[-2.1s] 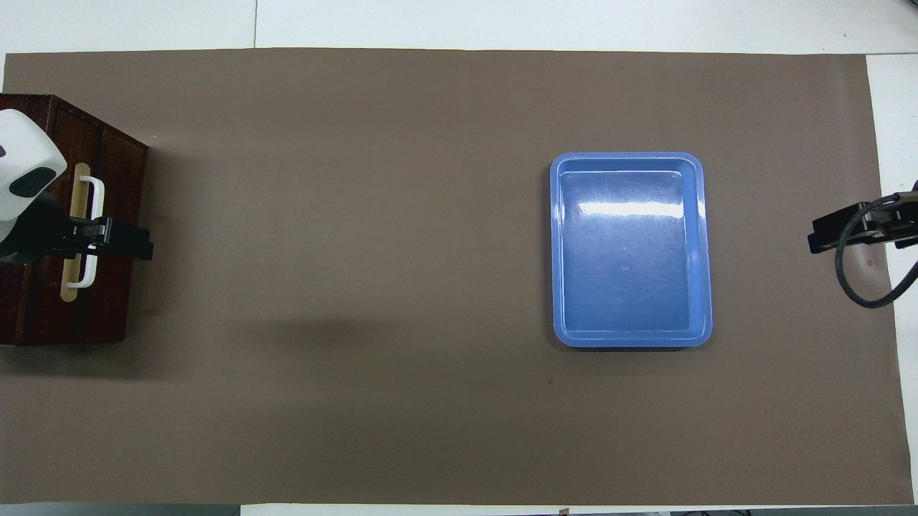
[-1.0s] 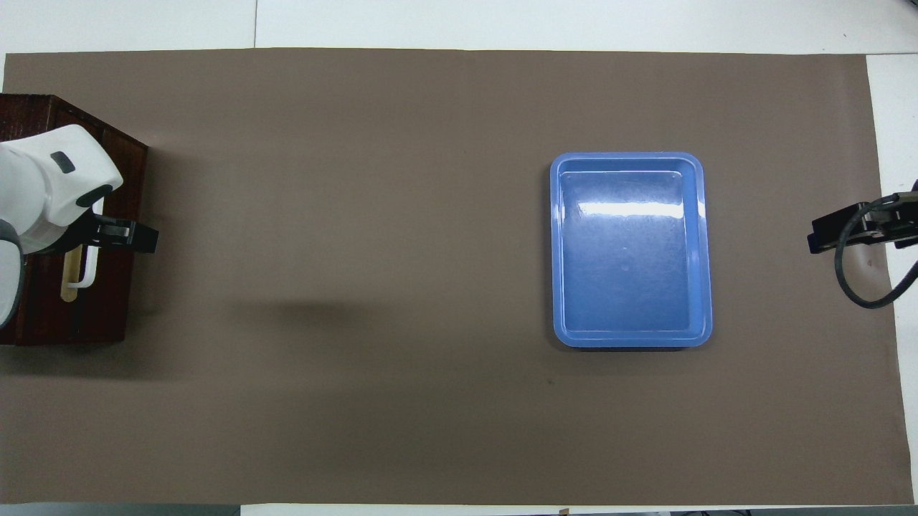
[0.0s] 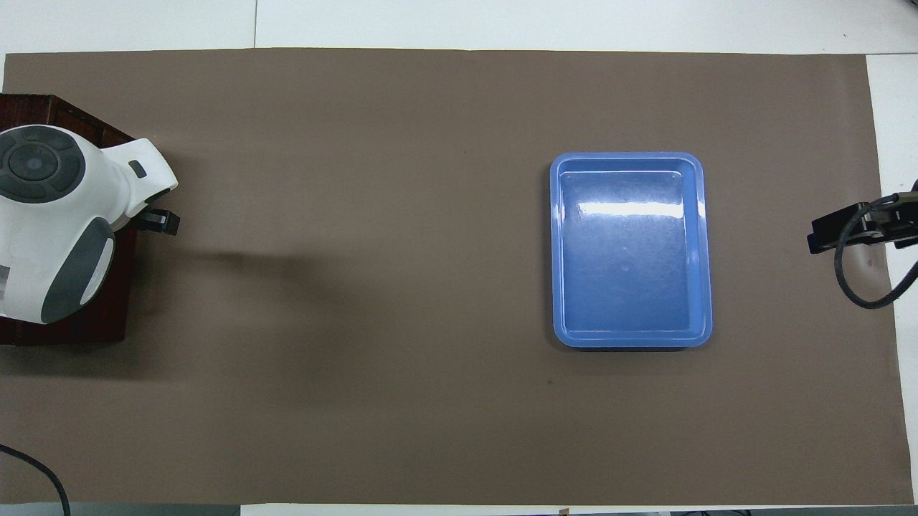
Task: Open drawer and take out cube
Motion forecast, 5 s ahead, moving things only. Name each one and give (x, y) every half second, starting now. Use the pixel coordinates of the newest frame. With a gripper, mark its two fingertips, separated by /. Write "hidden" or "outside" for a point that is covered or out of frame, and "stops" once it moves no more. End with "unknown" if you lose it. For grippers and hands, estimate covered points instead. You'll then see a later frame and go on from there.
wooden drawer with white handle: (52, 226) (52, 226) (52, 226) (52, 226) (62, 226) (88, 226) (103, 226) stops
robot's left gripper: (158, 224)/(92, 210) (143, 224)/(75, 212) (137, 222)/(69, 212) (154, 225)/(89, 216) (176, 225)/(112, 213) (221, 229)/(161, 213) (244, 234)/(186, 217) (248, 234)/(188, 218) (244, 215)/(176, 210) (144, 169)/(81, 206) (101, 152)/(91, 216)

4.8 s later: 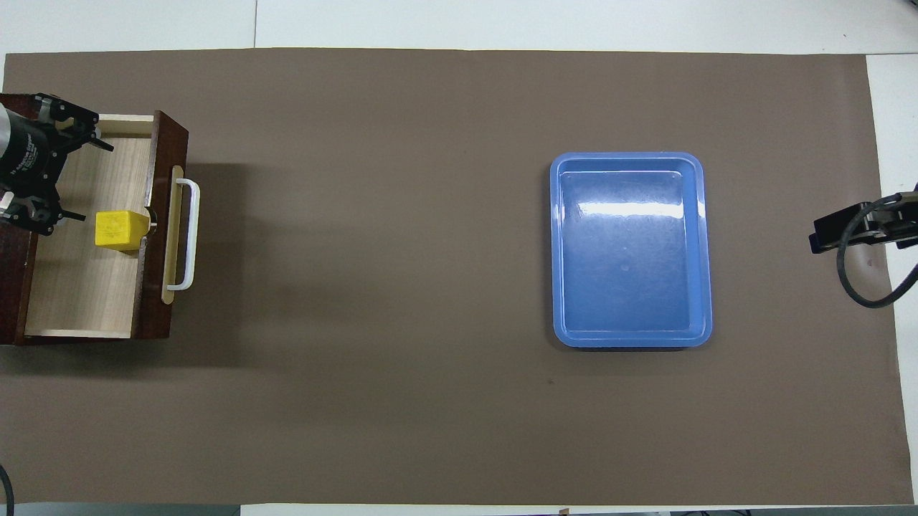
yellow cube: (121, 229) (121, 229) (121, 229) (121, 229) (121, 229) (121, 229) (121, 229) (109, 200) (235, 205) (338, 208) (343, 199)
robot's left gripper: (103, 149)/(78, 213) (88, 169)/(86, 231) (84, 188)/(84, 248) (92, 201)/(92, 260) (99, 208)/(101, 266) (102, 211)/(105, 257) (102, 214)/(105, 248) (82, 181)/(82, 219) (236, 179)/(238, 218) (320, 191)/(324, 228) (320, 184)/(325, 219)
robot's right gripper: (898, 238)/(817, 243) (898, 238)/(817, 243) (898, 238)/(817, 243) (898, 238)/(817, 243) (898, 238)/(817, 243) (898, 238)/(817, 243) (896, 239)/(816, 243) (872, 251)/(797, 246) (776, 282)/(723, 238) (629, 276)/(599, 216) (517, 292)/(496, 233)

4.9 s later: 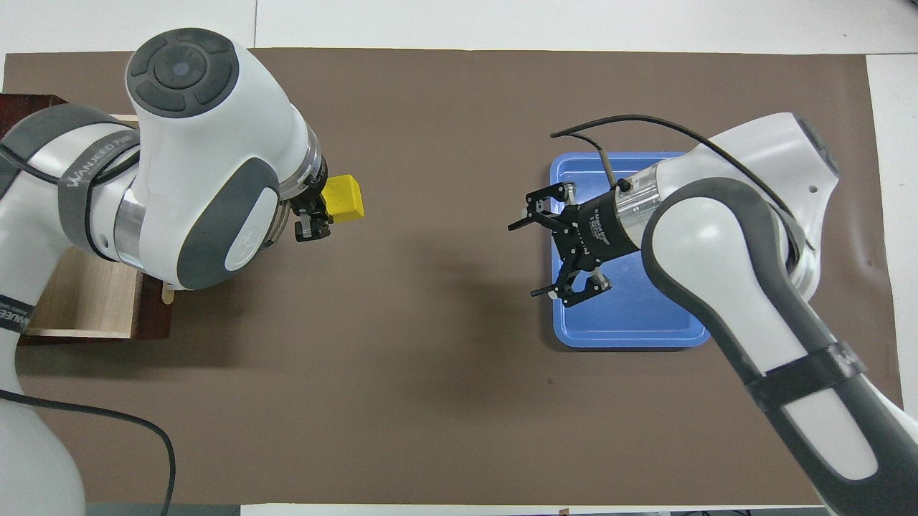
yellow cube: (341, 198) (348, 205) (362, 212) (364, 215) (367, 215) (368, 217) (369, 220) (368, 221) (367, 221) (367, 219) (380, 208)
robot's left gripper: (320, 182)/(325, 217) (328, 188)/(331, 223) (346, 195)/(346, 231) (346, 196)/(346, 232) (347, 197)/(347, 233) (347, 199)/(349, 234) (348, 201)/(349, 237) (348, 206)/(349, 241) (347, 205)/(349, 240) (347, 200)/(349, 243) (312, 178)/(316, 240)
robot's right gripper: (535, 289)/(513, 230) (449, 271)/(437, 214) (410, 250)/(400, 193) (399, 244)/(388, 186) (384, 247)/(375, 188) (376, 258)/(366, 200) (375, 256)/(365, 201) (371, 247)/(366, 210) (370, 244)/(366, 209) (369, 243)/(365, 208) (382, 230)/(379, 194)

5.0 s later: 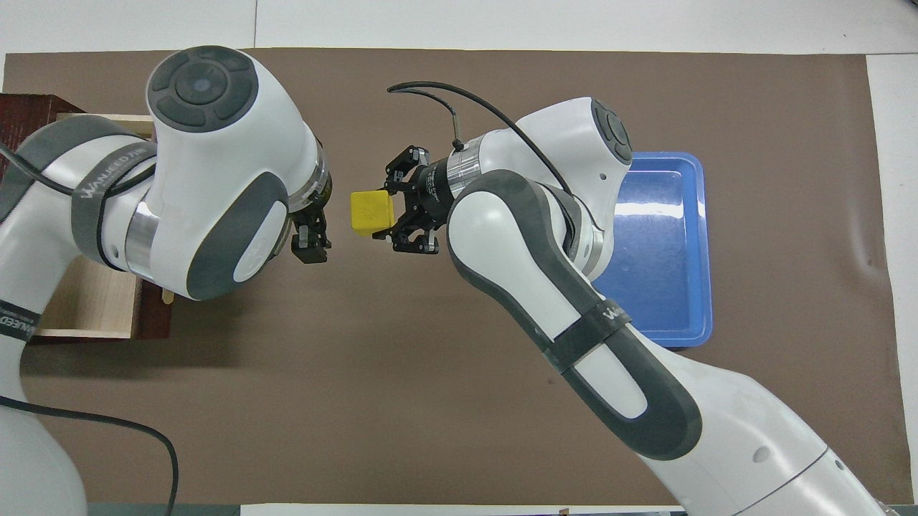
wooden drawer with white handle: (108, 226) (108, 226) (107, 226) (94, 226) (66, 225) (54, 225) stops
yellow cube: (372, 211) (501, 166) (580, 158) (591, 186) (592, 198) stops
robot's left gripper: (317, 180)/(321, 241) (259, 179)/(258, 237) (193, 188)/(187, 245) (163, 189)/(156, 245) (91, 191)/(87, 248) (69, 195)/(61, 252) (66, 189)/(57, 248) (81, 156)/(71, 219) (109, 152)/(78, 212) (110, 166)/(57, 215) (129, 202)/(60, 225)
robot's right gripper: (379, 232)/(376, 197) (477, 184)/(476, 151) (595, 179)/(592, 147) (590, 204)/(585, 175) (591, 215)/(587, 187) (590, 216)/(586, 188) (588, 224)/(583, 189) (587, 222)/(582, 184) (598, 208)/(590, 167) (666, 197)/(650, 135) (755, 195)/(710, 144)

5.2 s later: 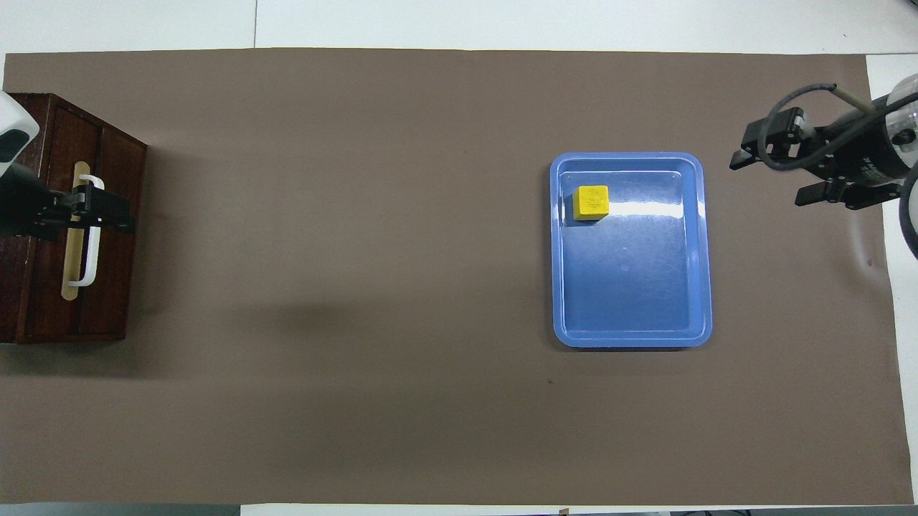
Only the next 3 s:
robot's right gripper: (795, 194)/(735, 161) (872, 198)/(793, 208) (890, 264)/(811, 274) (894, 231)/(816, 239) stops

